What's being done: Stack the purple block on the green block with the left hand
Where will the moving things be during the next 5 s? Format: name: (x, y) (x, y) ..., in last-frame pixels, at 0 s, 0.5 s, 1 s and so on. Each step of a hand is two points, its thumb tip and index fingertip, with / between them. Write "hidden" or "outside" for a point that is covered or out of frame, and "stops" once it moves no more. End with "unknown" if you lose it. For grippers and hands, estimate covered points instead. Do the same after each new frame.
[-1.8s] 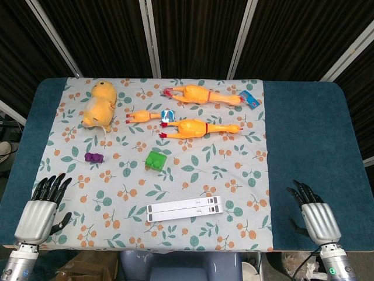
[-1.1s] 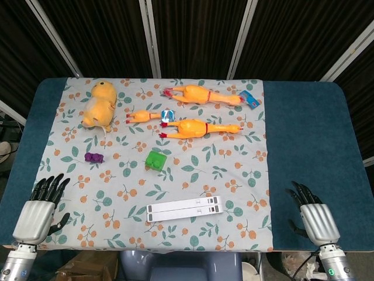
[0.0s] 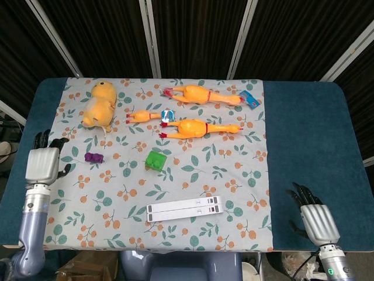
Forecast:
left robot hand: (70, 164)/(68, 140) (85, 158)/(86, 138) (87, 159)/(87, 140) (90, 162)/(91, 142) (94, 163)/(96, 146) (97, 164)/(99, 149) (98, 164)/(99, 152) (98, 164)/(99, 153) (98, 164)/(100, 154) (97, 164)/(99, 154) (100, 164)/(103, 154)

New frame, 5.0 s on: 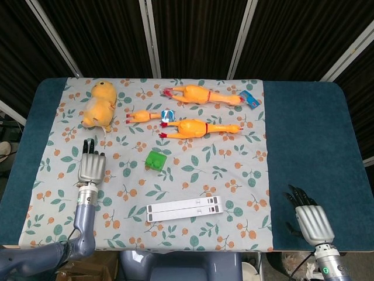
purple block: hidden (123, 164) hidden hidden hidden hidden hidden hidden (151, 158) (151, 160) (148, 160)
left robot hand: (100, 164)/(103, 154) (124, 169)/(128, 153) (140, 162)/(143, 147) (153, 157)/(156, 143) (157, 161)/(161, 147) (159, 162)/(162, 148) (160, 163)/(164, 150) (159, 164)/(164, 151) (159, 165)/(164, 152) (158, 166)/(164, 154) (155, 166)/(161, 155)

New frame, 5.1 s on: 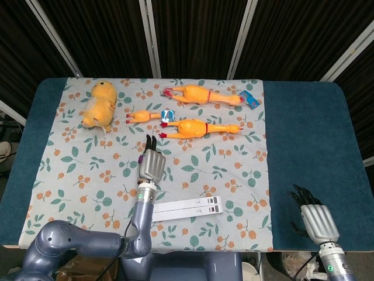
left robot hand: (154, 166)/(160, 155) (151, 166)/(157, 153) (150, 167)/(154, 144) (153, 166)/(161, 140) (128, 170)/(136, 146) (134, 172)/(140, 150) (137, 173)/(143, 151) (138, 173)/(143, 151) (144, 172)/(152, 147) (133, 179)/(144, 151) (81, 194)/(77, 160)

